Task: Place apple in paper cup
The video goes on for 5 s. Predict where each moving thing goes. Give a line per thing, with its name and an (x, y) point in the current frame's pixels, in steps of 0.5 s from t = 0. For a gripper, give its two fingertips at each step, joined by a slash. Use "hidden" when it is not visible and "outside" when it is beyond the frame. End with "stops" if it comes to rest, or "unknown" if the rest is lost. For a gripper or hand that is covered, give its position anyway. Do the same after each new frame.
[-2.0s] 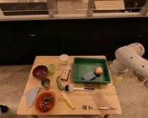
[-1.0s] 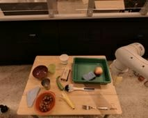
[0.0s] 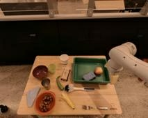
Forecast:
robot's right gripper: (112, 84)/(106, 68) (111, 83)/(103, 67) (110, 81)/(101, 66) (108, 79)/(99, 65) (108, 78)/(98, 65) (108, 77)/(98, 64) (108, 76)/(98, 64) (107, 76)/(98, 64) (106, 76)/(97, 65) stops

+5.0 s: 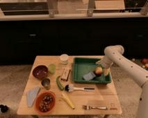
apple: (99, 71) (99, 71) (99, 71) (99, 71) (100, 72) (100, 72) (101, 72) (101, 71) (100, 70) (100, 69) (98, 67)
robot's right gripper: (105, 76)/(97, 65) (105, 77)/(97, 66) (105, 77)/(97, 66) (105, 77)/(97, 66) (105, 77)/(99, 68) (103, 74)/(101, 71) (103, 72)/(103, 71) (104, 73)/(101, 69) (104, 73)/(100, 67) (104, 71)/(100, 66) (102, 72)/(99, 67)

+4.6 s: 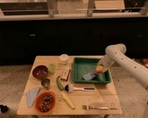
apple: (99, 69) (98, 67) (96, 65) (95, 64) (93, 62) (90, 60) (87, 58) (85, 57) (82, 56) (79, 56) (76, 56)
robot's right gripper: (104, 72)/(99, 66) (101, 71)/(99, 67) (99, 66)/(98, 65) (98, 67)/(95, 62) (96, 64)/(95, 61) (92, 61)/(91, 59) (90, 59)/(89, 57) (88, 58)/(87, 57) (84, 57)/(83, 56) (81, 56)/(80, 55) (79, 56)/(78, 55)

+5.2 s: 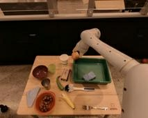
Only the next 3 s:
apple: (75, 56) (73, 56) (72, 56) (71, 56) (70, 56) (68, 56) (67, 56)
robot's right gripper: (78, 56)/(76, 55) (75, 56)/(74, 55) (74, 56)/(72, 55) (73, 56)/(71, 55) (72, 56)/(70, 55) (70, 56)/(69, 55) (69, 56)/(67, 55)

